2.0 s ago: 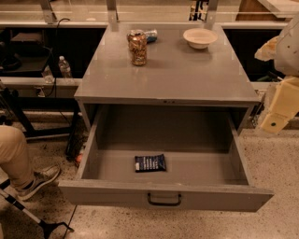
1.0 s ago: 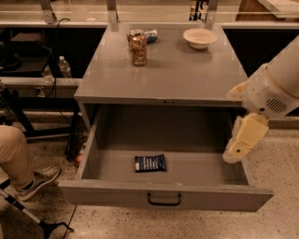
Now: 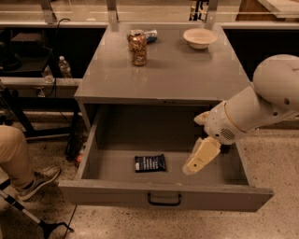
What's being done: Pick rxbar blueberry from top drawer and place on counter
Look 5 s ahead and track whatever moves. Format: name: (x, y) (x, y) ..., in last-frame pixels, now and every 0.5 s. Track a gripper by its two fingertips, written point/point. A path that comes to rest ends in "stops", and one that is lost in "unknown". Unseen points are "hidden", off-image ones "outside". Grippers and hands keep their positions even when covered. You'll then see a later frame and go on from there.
robot gripper with yellow fingers: (186, 172)/(195, 119) (181, 172)/(191, 120) (170, 169)/(182, 123) (157, 169)/(171, 126) (151, 171)/(163, 128) (146, 176)/(155, 132) (141, 179)/(147, 134) (140, 180)/(145, 136) (142, 181)/(146, 139) (144, 181)/(147, 142) (143, 178)/(146, 147)

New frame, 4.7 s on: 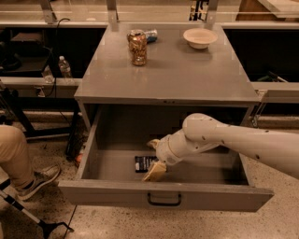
dark blue rxbar blueberry bar: (150, 164) (150, 164) (151, 162) (158, 156) (167, 148) (178, 140) (191, 131) (199, 118) (198, 101) (197, 84) (192, 70)
robot gripper with yellow fingers: (143, 180)/(147, 144) (143, 176)/(146, 148) (143, 167)/(145, 151) (149, 162)/(151, 146) (157, 154)/(159, 139) (167, 147)/(169, 131) (179, 137)/(182, 120) (188, 124)/(191, 107) (188, 106)/(191, 90) (187, 89)/(191, 73) (182, 74)/(187, 60)

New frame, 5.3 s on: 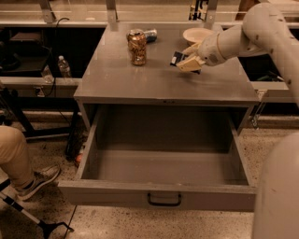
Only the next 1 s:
dark blue rxbar blueberry bar: (186, 63) (180, 61) (178, 64)
robot gripper with yellow fingers: (177, 65)/(183, 52) (171, 63)/(177, 51) (169, 64)/(174, 52)

